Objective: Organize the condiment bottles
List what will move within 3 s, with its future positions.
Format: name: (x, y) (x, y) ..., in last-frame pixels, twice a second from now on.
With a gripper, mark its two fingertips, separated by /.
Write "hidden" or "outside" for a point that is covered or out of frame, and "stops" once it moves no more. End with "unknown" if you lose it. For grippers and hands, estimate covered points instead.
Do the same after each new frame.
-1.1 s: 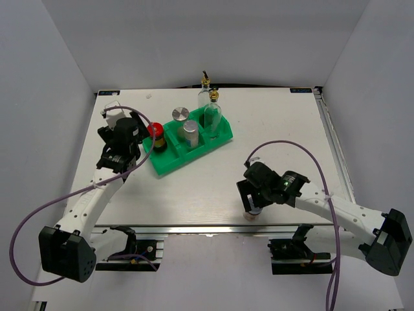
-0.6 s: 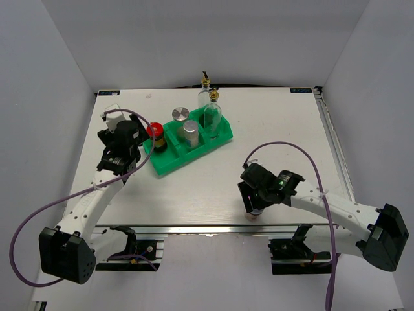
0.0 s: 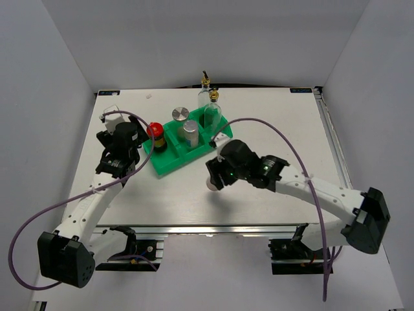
small white-lidded jar: (215, 180) (180, 161) hidden (166, 150) stops
robot's right gripper: (211, 181)/(223, 171) (167, 156)/(178, 145) (157, 149)/(168, 138) (159, 152)/(169, 142) (153, 147)/(167, 133) (195, 139)/(214, 127) (278, 151)/(300, 155)

